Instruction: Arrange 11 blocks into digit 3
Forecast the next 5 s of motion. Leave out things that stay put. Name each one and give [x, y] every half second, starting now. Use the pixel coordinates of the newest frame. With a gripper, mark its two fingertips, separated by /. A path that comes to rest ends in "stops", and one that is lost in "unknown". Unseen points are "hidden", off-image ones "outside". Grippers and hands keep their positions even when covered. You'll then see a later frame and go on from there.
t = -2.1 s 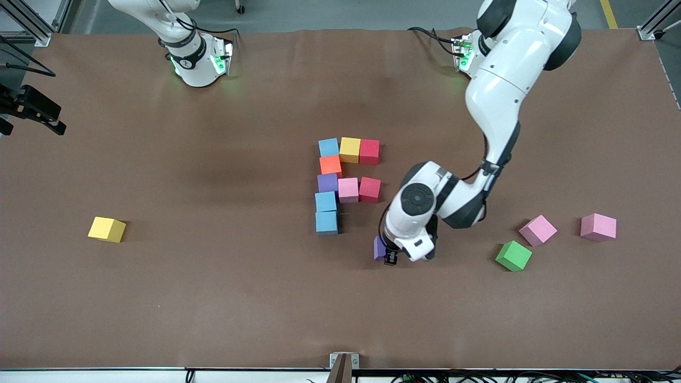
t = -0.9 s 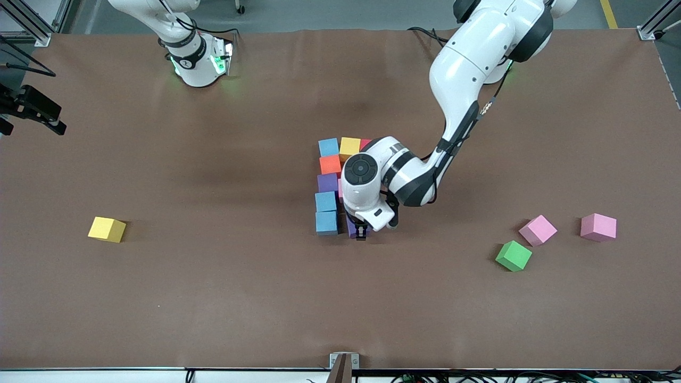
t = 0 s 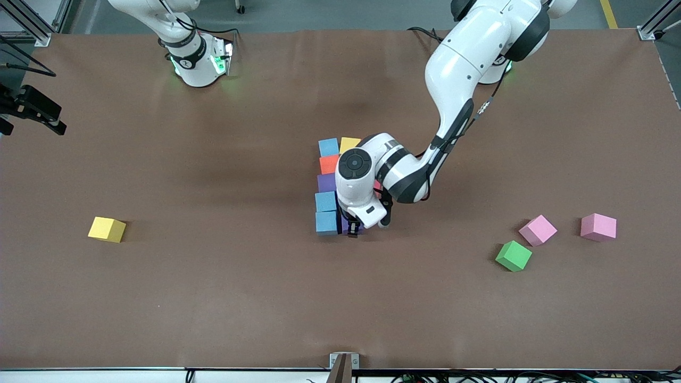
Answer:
robot's left gripper: [354, 231]/[356, 215] [351, 230]/[353, 214] [351, 230]/[353, 214] [350, 231]/[352, 214] [349, 232]/[352, 212] [345, 239]/[348, 212] [369, 241]/[376, 210] [443, 257]/[462, 229] [523, 261]/[546, 238] [529, 268]/[548, 246] [520, 270]/[536, 246]

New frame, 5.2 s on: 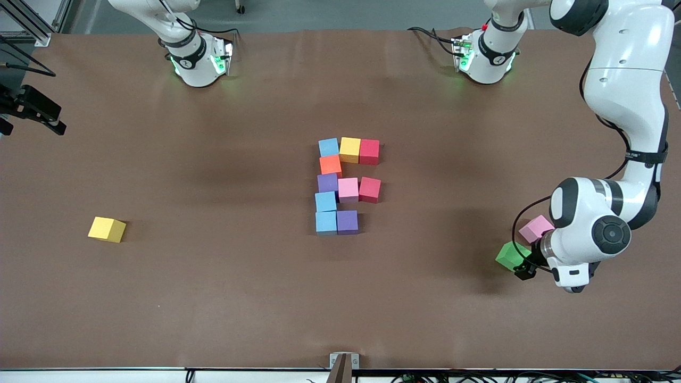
green block: [513, 255] [512, 257] [485, 257] [430, 245] [392, 229] [378, 221] [375, 220] [372, 221] stops
robot's left gripper: [518, 270]/[534, 248] [513, 272]/[524, 254] [503, 272]/[510, 258] [429, 254]/[431, 237] [394, 236]/[393, 219] [385, 230]/[383, 214] [381, 228]/[379, 212] [379, 230]/[376, 215] [375, 228]/[373, 213] stops

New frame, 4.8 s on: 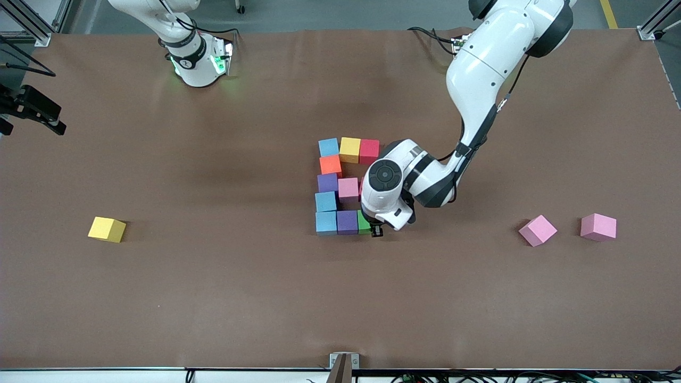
robot's left gripper: [374, 230]/[371, 214] [372, 238]/[369, 211] [372, 236]/[375, 207] [409, 236]/[416, 203] [445, 218]/[467, 190] [529, 181]/[565, 162] [602, 120]/[647, 112] [599, 113]/[644, 106] [591, 113]/[635, 108] stops

